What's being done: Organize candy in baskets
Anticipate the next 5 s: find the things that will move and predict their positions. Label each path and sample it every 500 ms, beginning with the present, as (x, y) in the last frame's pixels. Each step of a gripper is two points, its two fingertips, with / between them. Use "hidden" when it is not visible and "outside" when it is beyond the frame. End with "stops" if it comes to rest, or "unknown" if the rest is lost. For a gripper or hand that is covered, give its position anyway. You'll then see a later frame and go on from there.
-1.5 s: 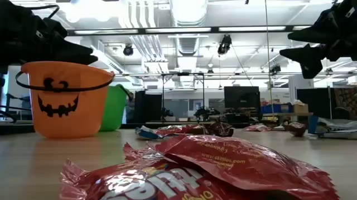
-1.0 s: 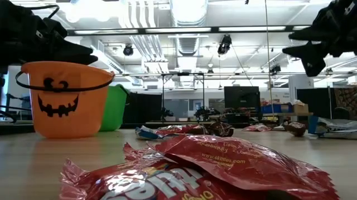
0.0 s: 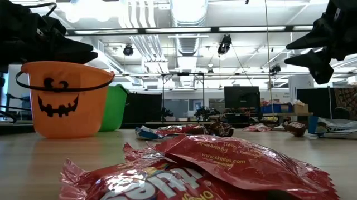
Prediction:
robot's left gripper: (97, 55)/(93, 50) (98, 55)/(93, 50) (99, 50)/(96, 43) (101, 50)/(99, 42) (103, 49)/(101, 42) (105, 44)/(104, 38) (111, 18)/(110, 10) (131, 15)/(132, 8) (140, 27)/(143, 21) (137, 25)/(141, 20) (141, 34)/(145, 30)
robot's right gripper: (285, 59)/(284, 69) (284, 59)/(284, 69) (284, 59)/(284, 69) (284, 59)/(284, 69) (284, 59)/(284, 69) (284, 59)/(284, 70) (279, 51)/(280, 63) (292, 21)/(292, 32) (306, 35)/(305, 40) (308, 30)/(304, 32) (300, 47)/(302, 47)

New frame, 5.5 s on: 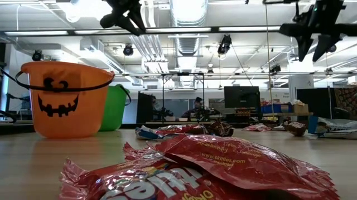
small brown wrapped candy: (286, 126) (286, 126) (286, 126) (286, 126) (286, 126) (286, 126) (286, 126) (286, 126) (283, 118) (276, 100) (251, 62)
robot's left gripper: (139, 36)/(144, 32) (133, 41)/(138, 38) (128, 44)/(133, 43) (126, 46)/(130, 44) (126, 46)/(130, 45) (124, 47)/(129, 45) (124, 47)/(129, 45) (124, 47)/(128, 46) (124, 47)/(128, 46) (127, 45)/(131, 44) (157, 40)/(160, 36)
robot's right gripper: (301, 62)/(312, 62) (291, 81)/(302, 81) (285, 87)/(295, 87) (281, 102)/(291, 101) (283, 117)/(293, 116) (284, 124)/(294, 123) (281, 128)/(292, 127) (283, 128)/(291, 127) (286, 127)/(287, 127) (278, 104)/(278, 104) (248, 59)/(248, 59)

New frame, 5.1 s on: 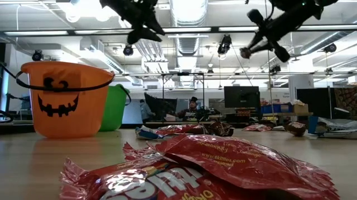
small brown wrapped candy: (245, 53) (231, 48) (225, 38) (218, 29) (215, 27) (212, 27) (211, 28) (211, 28) (199, 37) (169, 59) (117, 62)
robot's left gripper: (163, 40)/(166, 35) (184, 23)/(185, 15) (204, 22)/(205, 14) (208, 23)/(209, 15) (208, 26)/(209, 18) (210, 29)/(212, 21) (211, 25)/(212, 23) (211, 24)/(212, 24) (206, 27)/(206, 26) (168, 56)/(168, 56) (122, 62)/(122, 62)
robot's right gripper: (242, 53)/(242, 54) (228, 48)/(228, 48) (221, 38)/(222, 39) (216, 29)/(216, 30) (212, 29)/(212, 29) (208, 27)/(208, 28) (207, 27)/(207, 28) (207, 27)/(208, 31) (212, 27)/(216, 34) (225, 34)/(230, 40) (228, 40)/(234, 46)

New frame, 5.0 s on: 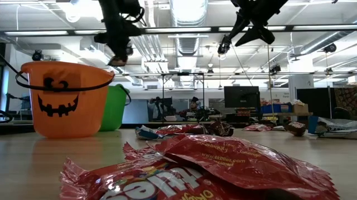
small brown wrapped candy: (117, 62) (111, 72) hidden hidden hidden hidden hidden hidden hidden hidden hidden
dark brown candy packet: (264, 124) (264, 124) (264, 124) (264, 124) (264, 124) (264, 124) (264, 124) (264, 124) (264, 124) (262, 123) (257, 110)
robot's left gripper: (122, 62)/(122, 62) (112, 74)/(114, 73) (127, 64)/(132, 61) (164, 28)/(166, 20) (166, 25)/(168, 17) (163, 27)/(164, 19) (160, 29)/(162, 22) stops
robot's right gripper: (228, 40)/(234, 46) (229, 44)/(235, 49) (244, 57)/(251, 61) (255, 85)/(262, 87) (266, 99)/(269, 99) (264, 113)/(268, 113) (268, 118)/(273, 118) (268, 126)/(272, 126) (268, 132)/(272, 132) (269, 131)/(270, 131) (263, 114)/(263, 114)

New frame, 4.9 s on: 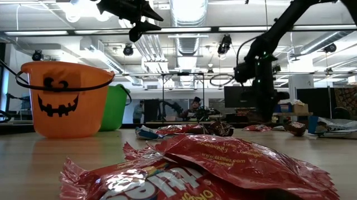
dark brown candy packet: (260, 118) (244, 79) (220, 47) (207, 41) (210, 43) (213, 46) (213, 47) (211, 46) (209, 44) stops
robot's left gripper: (161, 28)/(162, 21) (162, 32)/(164, 25) (173, 23)/(174, 15) (189, 37)/(191, 30) (198, 38)/(200, 31) (202, 41)/(203, 34) (201, 44)/(203, 37) (202, 42)/(204, 36) (203, 42)/(204, 35) (204, 39)/(204, 39) (203, 39)/(203, 39)
robot's right gripper: (268, 120)/(268, 120) (249, 84)/(249, 84) (219, 50)/(219, 50) (210, 48)/(210, 48) (213, 52)/(213, 52) (218, 54)/(218, 54) (218, 54)/(218, 54) (215, 52)/(215, 52) (213, 50)/(213, 50) stops

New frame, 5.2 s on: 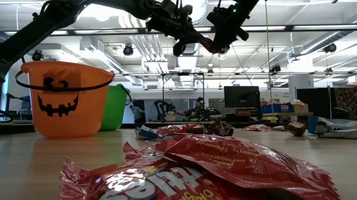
dark brown candy packet: (208, 44) (179, 59) (140, 62) (113, 68) hidden hidden hidden hidden hidden hidden hidden
robot's left gripper: (202, 40)/(202, 40) (178, 54)/(178, 54) (136, 50)/(136, 50) (111, 66)/(111, 66) (112, 73)/(113, 72) (113, 69)/(116, 67) (133, 36)/(136, 32) (137, 34)/(140, 29) stops
robot's right gripper: (212, 49)/(216, 50) (218, 51)/(225, 52) (221, 52)/(227, 54) (225, 56)/(233, 58) (232, 61)/(241, 62) (239, 65)/(246, 66) (265, 85)/(272, 84) (288, 108)/(295, 107) (287, 118)/(295, 117) (286, 126)/(294, 125) (291, 134)/(299, 132)

